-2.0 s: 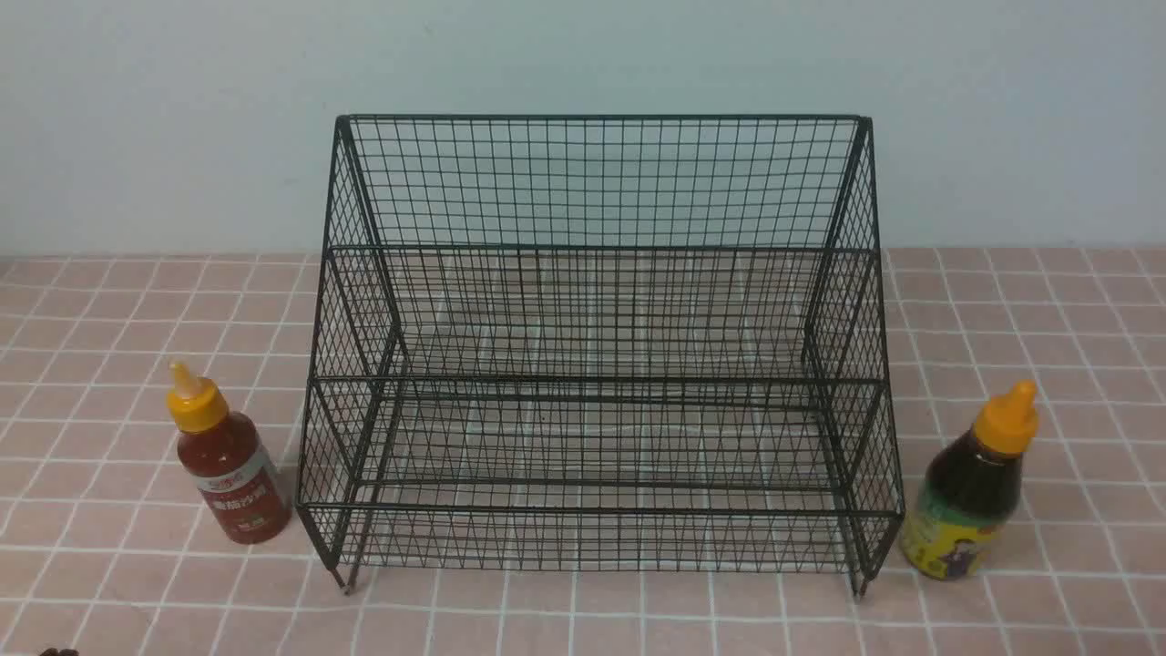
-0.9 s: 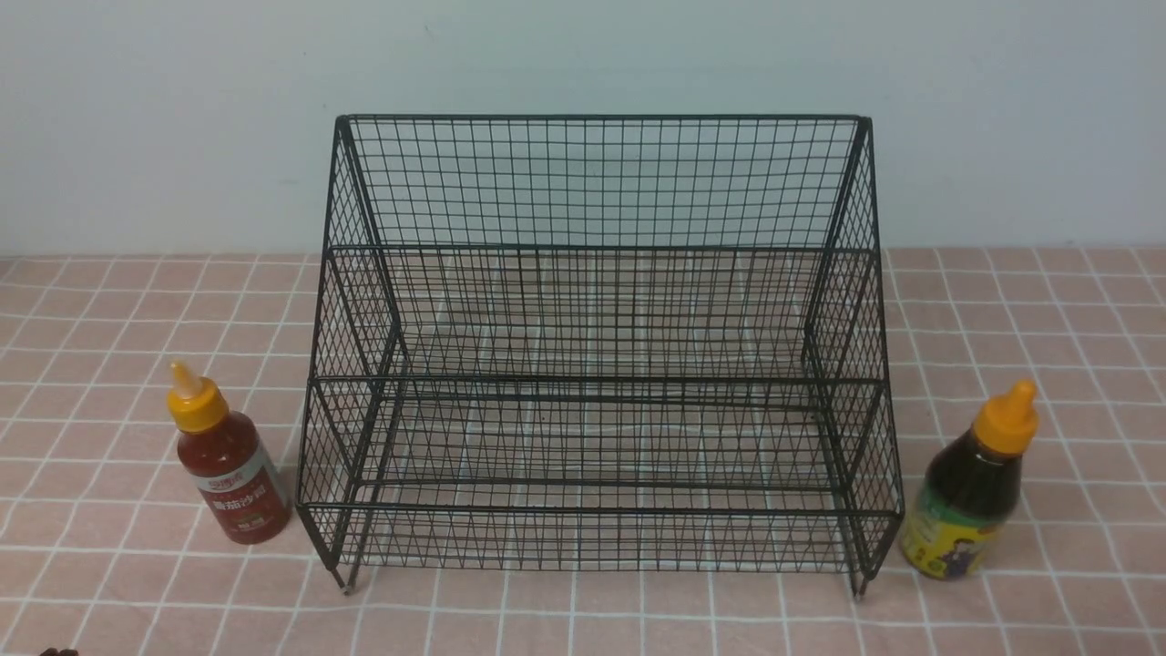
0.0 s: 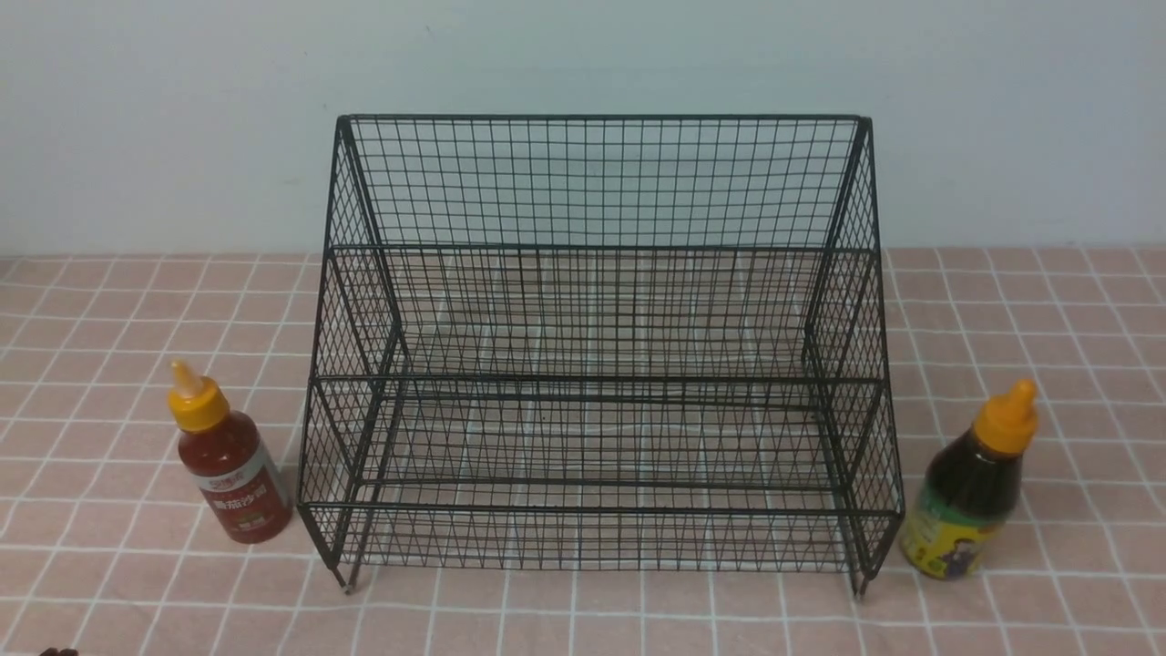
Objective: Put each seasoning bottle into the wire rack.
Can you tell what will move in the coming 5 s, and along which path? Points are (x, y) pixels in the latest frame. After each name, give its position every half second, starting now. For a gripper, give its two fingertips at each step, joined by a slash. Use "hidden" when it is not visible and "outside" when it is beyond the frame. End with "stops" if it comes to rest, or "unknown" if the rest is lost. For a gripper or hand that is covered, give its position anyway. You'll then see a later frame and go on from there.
dark sauce bottle with green-yellow label: (969, 488) (969, 488) (969, 488) (969, 488) (1012, 440) (1069, 211) (955, 268) (832, 351) (825, 375) (820, 465) (807, 474)
robot's right gripper: outside (1137, 328)/(1140, 329) (1002, 383)/(1080, 372) (967, 436)/(1045, 426) (1000, 421)/(1050, 411) (1126, 81)/outside (941, 136)/(988, 130) (795, 269)/(838, 253) (802, 296)/(847, 281) (814, 400)/(857, 384) (798, 418)/(841, 403)

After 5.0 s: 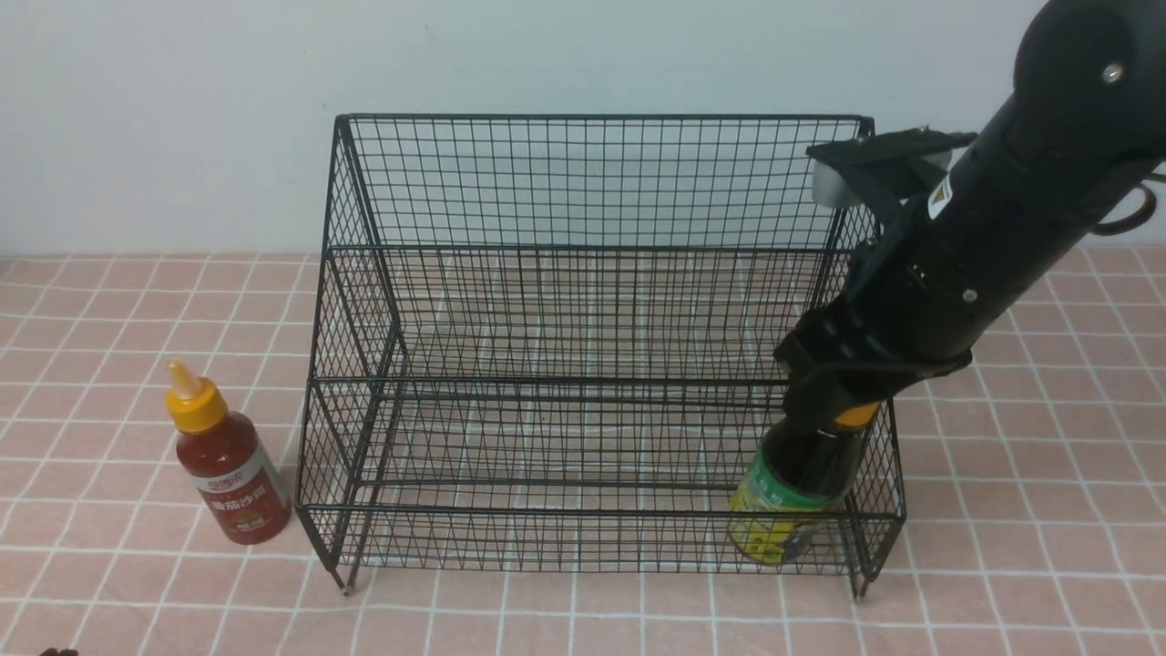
dark sauce bottle with green-yellow label: (807, 474) (798, 470) (798, 468) (787, 459) stops
red sauce bottle with yellow cap: (228, 461) (228, 461) (228, 461) (228, 461) (228, 461) (228, 461) (228, 461) (228, 461) (160, 430) (188, 321) (375, 399)
robot's left gripper: outside outside (54, 616)/(54, 616) outside (120, 469)/(120, 469) (86, 381)/(98, 383) (118, 383)/(215, 398) (162, 411)/(239, 424) (103, 356)/(155, 365) (110, 256)/(170, 254) (335, 325)/(387, 337)
robot's right gripper: (798, 418)/(841, 403) (785, 415)/(828, 402) (771, 418)/(833, 402) (1007, 240)/(1086, 208) outside outside outside outside outside outside outside

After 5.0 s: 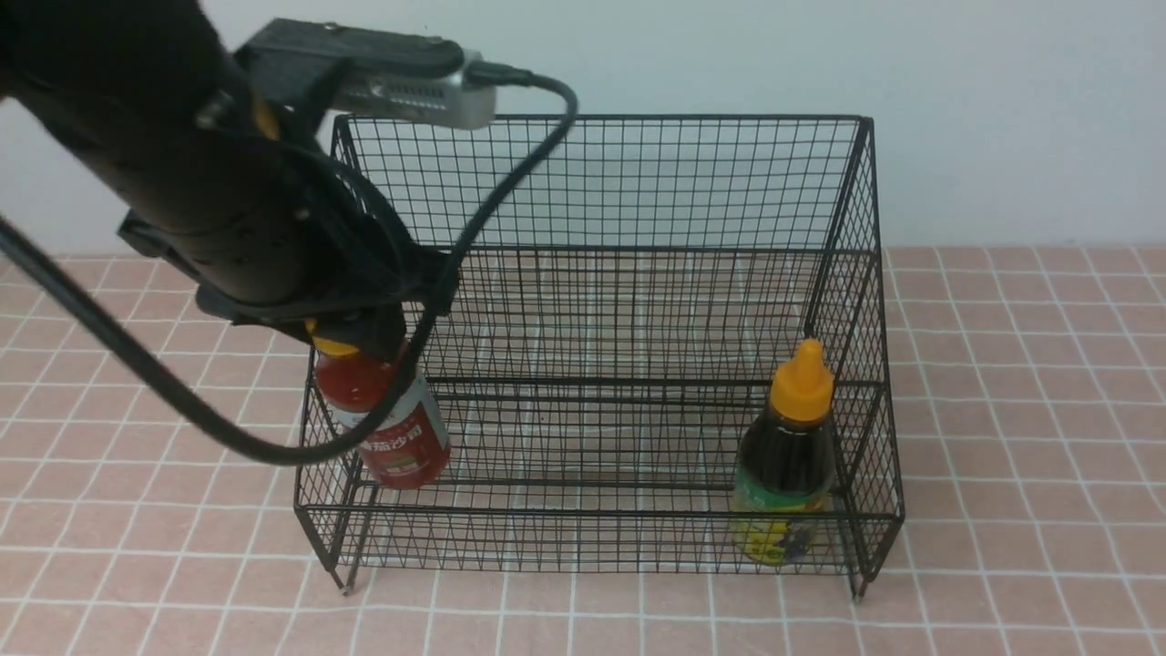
red sauce bottle with yellow cap: (375, 399) (403, 441) (406, 447) (409, 453) stops
robot's left gripper: (335, 325)/(387, 337) (374, 371)/(422, 384) (376, 400)/(439, 420) (356, 301)/(378, 307) (129, 314)/(129, 314) (33, 482)/(33, 482) (33, 520)/(33, 520) (38, 626)/(38, 626) outside stops

